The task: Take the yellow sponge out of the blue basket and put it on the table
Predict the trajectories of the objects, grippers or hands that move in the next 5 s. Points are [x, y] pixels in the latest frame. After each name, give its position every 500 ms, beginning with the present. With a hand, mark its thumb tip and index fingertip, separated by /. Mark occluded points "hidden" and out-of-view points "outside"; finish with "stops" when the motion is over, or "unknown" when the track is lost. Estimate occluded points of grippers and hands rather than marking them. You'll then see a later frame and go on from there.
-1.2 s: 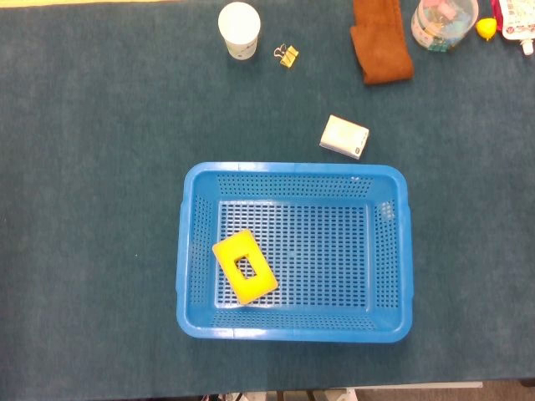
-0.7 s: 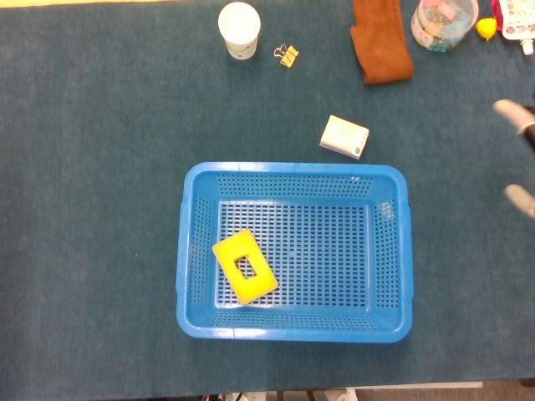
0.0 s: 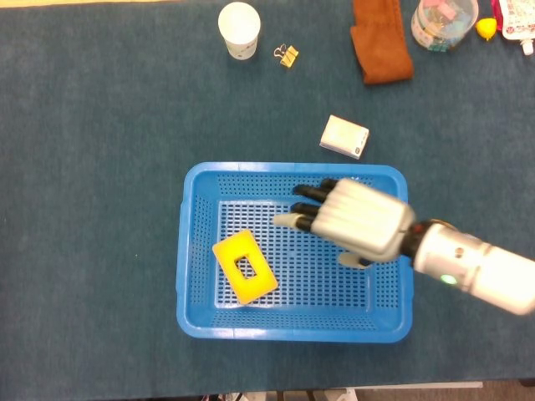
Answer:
yellow sponge: [245, 267] [245, 267] [245, 267] [245, 267] [251, 264] [256, 263] [258, 262] [266, 258] [270, 256] [270, 256] [277, 256]
five-fingered robot hand: [339, 258]/[274, 220] [306, 275]/[248, 251] [293, 276]/[245, 258] [285, 282]/[238, 269] [295, 284]/[248, 274] [291, 284]/[244, 276] [278, 284]/[230, 282] [288, 272]/[239, 264] [293, 267]/[241, 252] [293, 266]/[239, 251] [298, 266]/[248, 251]

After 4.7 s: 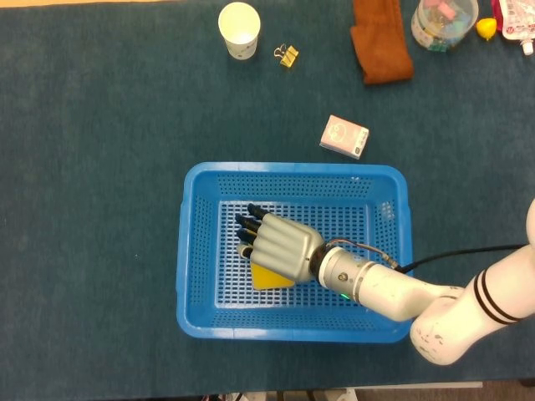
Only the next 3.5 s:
yellow sponge: [271, 256] [282, 256] [278, 246] [369, 169] [434, 129] [414, 120] [405, 116] [405, 116]
five-fingered robot hand: [293, 266]/[241, 250] [302, 266]/[252, 252] [301, 257]/[251, 237] [396, 192]/[354, 145] [454, 149]/[426, 99] [499, 150]/[478, 76] outside outside

